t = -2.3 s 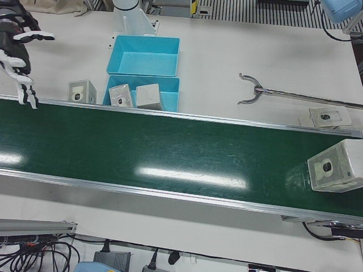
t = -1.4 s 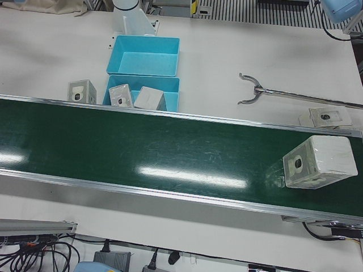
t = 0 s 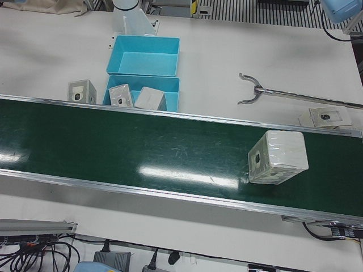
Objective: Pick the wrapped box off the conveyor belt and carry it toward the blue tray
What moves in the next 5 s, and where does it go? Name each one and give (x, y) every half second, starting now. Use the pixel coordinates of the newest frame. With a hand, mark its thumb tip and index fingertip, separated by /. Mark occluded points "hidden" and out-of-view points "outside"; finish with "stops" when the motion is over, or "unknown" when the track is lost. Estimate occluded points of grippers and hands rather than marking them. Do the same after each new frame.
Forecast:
large wrapped white box: (277, 157) (262, 155) (248, 154) (233, 152) (218, 150) (203, 148) (188, 146) (173, 145) (158, 143) (144, 142) (130, 140)

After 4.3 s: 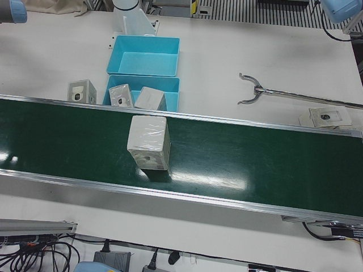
large wrapped white box: (149, 142) (135, 141) (122, 139) (109, 138) (96, 136) (83, 135) (70, 133) (58, 132) (45, 130) (32, 129) (23, 127)

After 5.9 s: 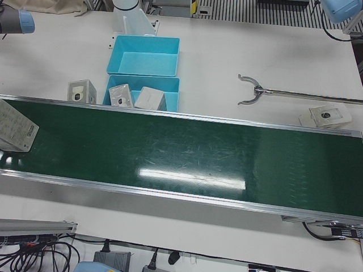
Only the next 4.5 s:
large wrapped white box: (7, 125) (5, 119) (3, 113) (14, 93) (48, 66) (91, 40) (104, 37) (117, 34) (121, 35) (122, 38)
large wrapped white box: hidden hidden hidden (361, 171) (358, 169) (353, 165) (342, 163) (332, 161) (318, 159) (303, 158)
five-fingered robot hand: outside outside outside (16, 63)/(2, 101) (45, 47)/(28, 80) (92, 20)/(73, 43) (104, 15)/(90, 36) (116, 11)/(108, 30) (119, 8)/(113, 28) (119, 4)/(114, 28)

